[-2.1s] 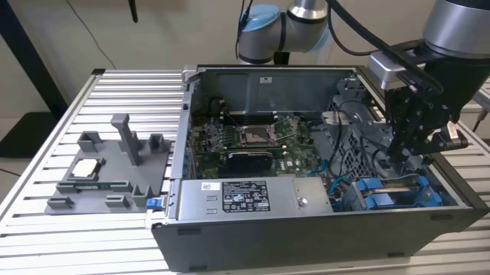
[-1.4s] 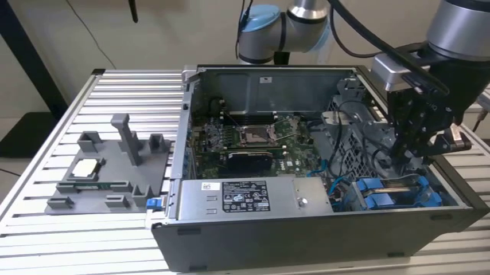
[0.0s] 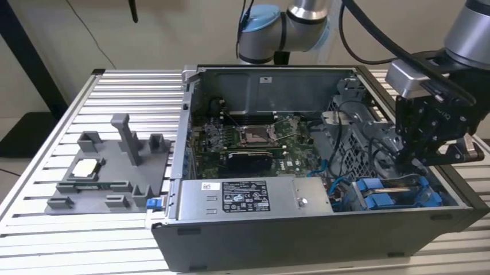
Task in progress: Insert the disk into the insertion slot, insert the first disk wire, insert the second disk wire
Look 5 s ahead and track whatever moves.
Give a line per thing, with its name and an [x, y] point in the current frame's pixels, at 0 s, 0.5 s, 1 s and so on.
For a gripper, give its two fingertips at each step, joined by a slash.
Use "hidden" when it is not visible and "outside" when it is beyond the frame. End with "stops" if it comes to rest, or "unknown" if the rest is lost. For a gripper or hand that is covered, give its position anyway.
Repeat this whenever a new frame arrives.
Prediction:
gripper: [403, 164]/[407, 169] [403, 165]/[407, 169] [403, 165]/[407, 170] [403, 167]/[406, 171] [405, 169]/[409, 173] [406, 171]/[410, 175] stops

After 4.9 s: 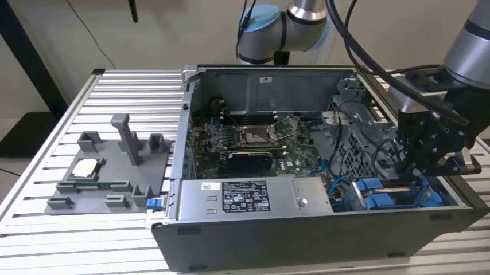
black disk wire with connector: [390, 155] [390, 155] [391, 156] [392, 155] [394, 155] [396, 154] [398, 153] stops
gripper: [405, 174]/[408, 178] [403, 176]/[407, 180] [401, 175]/[407, 183] [404, 170]/[411, 179] [409, 164]/[415, 173] [413, 158]/[420, 166] [417, 153]/[424, 161] [417, 153]/[424, 161] [419, 152]/[426, 161] [423, 153]/[430, 161] [424, 153]/[431, 161]

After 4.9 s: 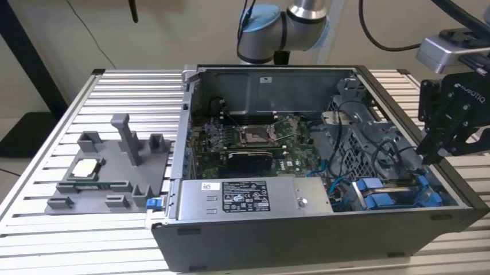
gripper: [423, 152]/[431, 161] [424, 152]/[432, 161] [425, 152]/[433, 161] [428, 152]/[436, 161] [432, 152]/[439, 161] [434, 152]/[442, 161] [434, 152]/[442, 161] [433, 152]/[441, 161] [430, 153]/[438, 161] stops

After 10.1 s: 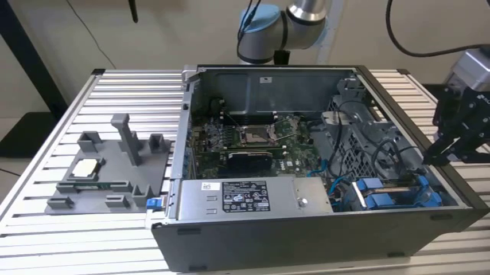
gripper: [432, 154]/[438, 163] [430, 153]/[436, 162] [428, 153]/[434, 162] [426, 153]/[432, 162] [425, 154]/[427, 158] [421, 152]/[423, 156] [418, 152]/[419, 152] [420, 151]/[420, 151] [426, 151]/[426, 152] [430, 148]/[434, 156] [434, 150]/[438, 158]

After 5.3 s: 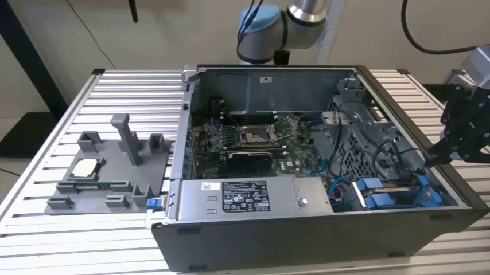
gripper: [436, 152]/[440, 160] [438, 155]/[443, 163] [437, 156]/[442, 164] [435, 156]/[439, 164] [432, 157]/[436, 165] [427, 156]/[430, 164] [423, 153]/[426, 161] [428, 152]/[431, 160] [429, 153]/[432, 161] [427, 154]/[430, 161] [427, 155]/[428, 159]

